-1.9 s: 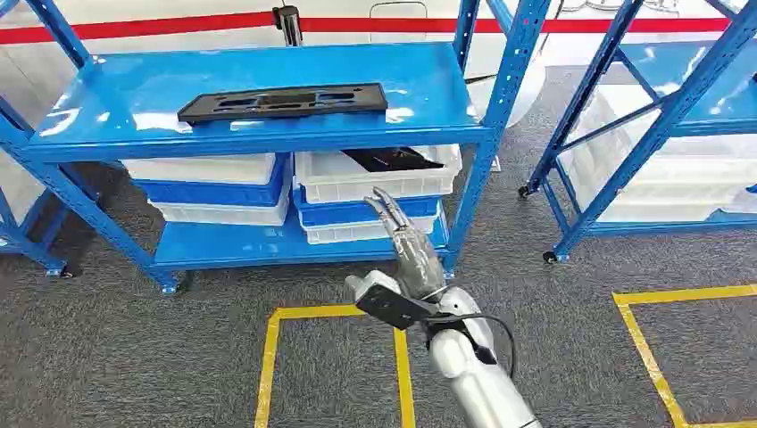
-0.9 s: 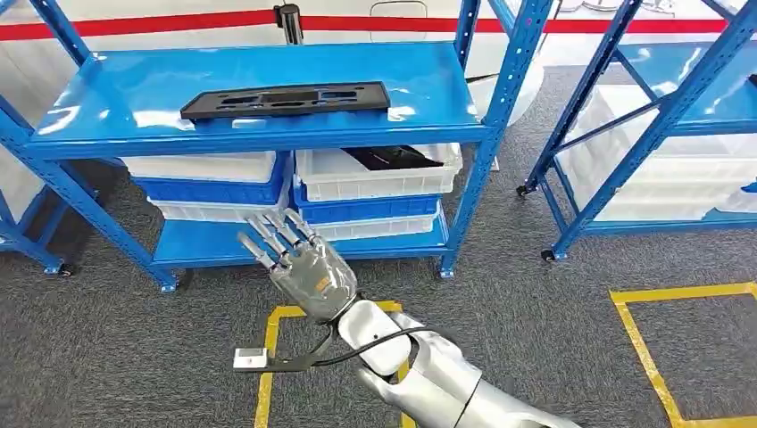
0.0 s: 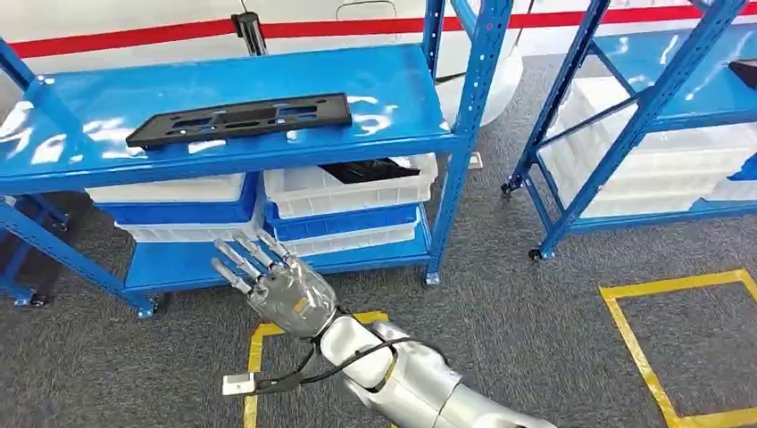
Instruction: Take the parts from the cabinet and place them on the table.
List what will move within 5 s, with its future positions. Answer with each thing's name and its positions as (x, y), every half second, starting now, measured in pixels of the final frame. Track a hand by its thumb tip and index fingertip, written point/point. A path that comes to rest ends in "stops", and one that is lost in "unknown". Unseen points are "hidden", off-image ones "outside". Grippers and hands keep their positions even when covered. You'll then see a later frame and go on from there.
black plastic license plate holder: (241, 119) (222, 144) (230, 162) (263, 167) (313, 164) (338, 165) (341, 166) (342, 166) (343, 166) (343, 166) (332, 171)
right five-fingered robot hand: (260, 314)/(213, 261) (263, 317)/(220, 259) (258, 325)/(228, 257) (256, 328)/(229, 258) (256, 326)/(225, 260) (266, 316)/(241, 250) (310, 278)/(295, 213) (360, 263)/(357, 198) (380, 258)/(380, 195) (381, 261)/(378, 198) (365, 270)/(357, 206)

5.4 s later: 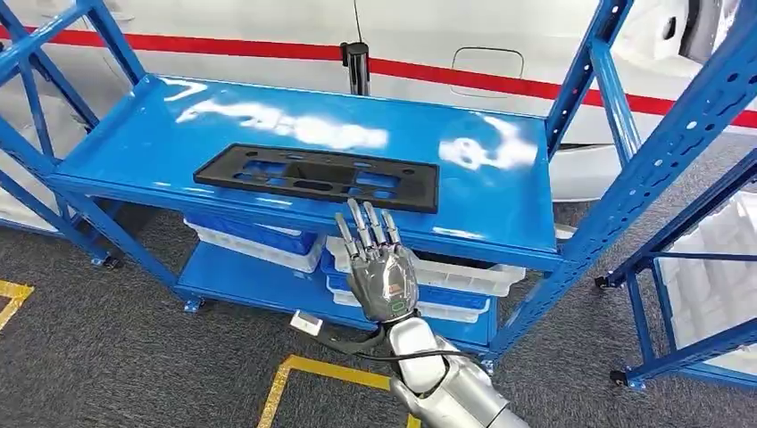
black plastic license plate holder: (321, 177) (343, 195) (348, 212) (367, 233) (381, 253) (414, 264) (409, 262) (404, 260) (362, 250) (313, 193) (594, 247)
right five-fingered robot hand: (349, 278)/(337, 214) (346, 277)/(336, 212) (350, 276)/(340, 212) (350, 277)/(338, 213) (359, 279)/(347, 215) (372, 273)/(362, 215) (363, 268)/(357, 224) (355, 263)/(351, 233) (343, 255)/(340, 224) (378, 241)/(373, 157) (558, 265)/(551, 249)

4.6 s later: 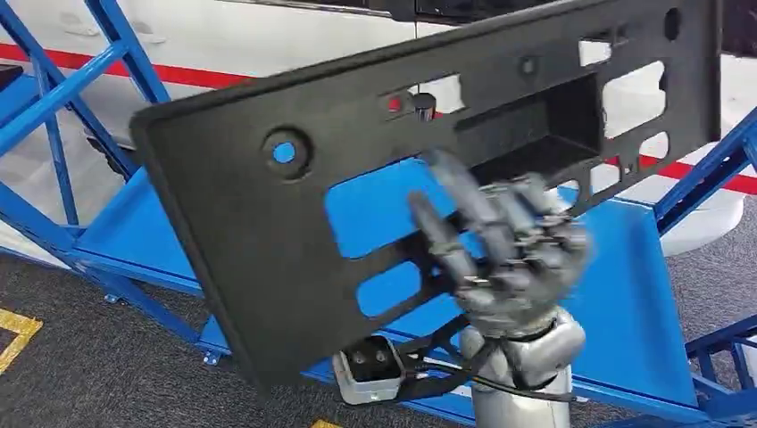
black plastic license plate holder: (414, 168) (584, 253) (535, 282) (523, 289) (514, 298) (560, 264) (584, 247) (584, 249) (584, 251) (580, 245) (572, 232)
right five-fingered robot hand: (435, 242)/(433, 155) (549, 269)/(543, 253) (506, 291)/(503, 272) (495, 297)/(492, 277) (485, 302)/(482, 283) (539, 295)/(521, 273) (572, 294)/(544, 269) (579, 298)/(548, 272) (585, 303)/(552, 274) (571, 300)/(539, 281) (561, 287)/(536, 267)

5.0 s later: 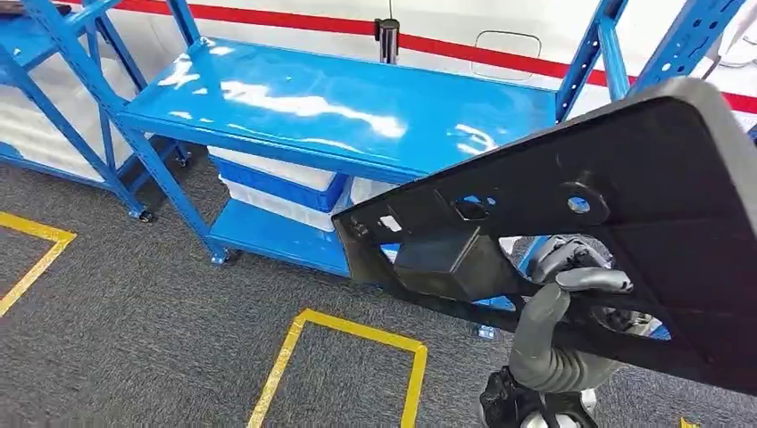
black plastic license plate holder: (572, 232) (555, 241) (512, 255) (464, 271) (350, 253) (322, 249) (321, 239) (318, 245) (273, 262) (261, 295) (294, 301)
right five-fingered robot hand: (561, 287)/(536, 267) (528, 284)/(512, 266) (490, 293)/(478, 273) (451, 305)/(441, 281) (360, 288)/(360, 262) (338, 283)/(339, 256) (335, 278)/(335, 252) (332, 284)/(334, 257) (304, 297)/(300, 267) (296, 297)/(288, 274) (328, 295)/(318, 276)

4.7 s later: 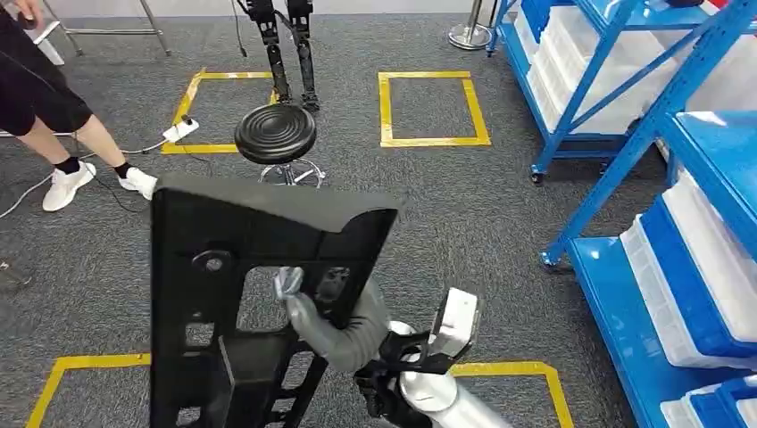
black plastic license plate holder: (255, 307) (320, 296) (385, 285) (438, 275) (448, 273) (457, 271) (462, 269) (461, 269) (459, 269) (457, 272) (452, 280)
right five-fingered robot hand: (292, 297)/(283, 277) (352, 294)/(341, 276) (412, 292)/(400, 276) (462, 290)/(448, 276) (469, 291)/(455, 276) (477, 292)/(462, 277) (481, 292)/(465, 278) (479, 290)/(463, 277) (479, 291)/(463, 278) (479, 294)/(464, 280) (471, 298)/(458, 285)

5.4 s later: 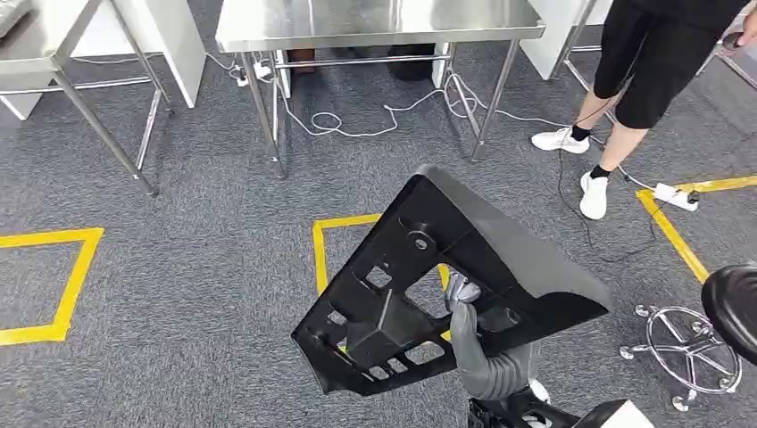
black plastic license plate holder: (445, 287) (443, 286) (445, 285) (448, 262) (450, 257) (450, 254) (448, 249) (446, 245) (445, 239) (441, 239) (445, 231)
right five-fingered robot hand: (461, 304)/(452, 290) (460, 303)/(451, 289) (460, 304)/(452, 290) (466, 280)/(456, 268) (468, 276)/(458, 264) (468, 270)/(459, 260) (468, 265)/(458, 255) (466, 261)/(456, 253) (465, 254)/(455, 247) (462, 250)/(454, 243) (462, 245)/(454, 238)

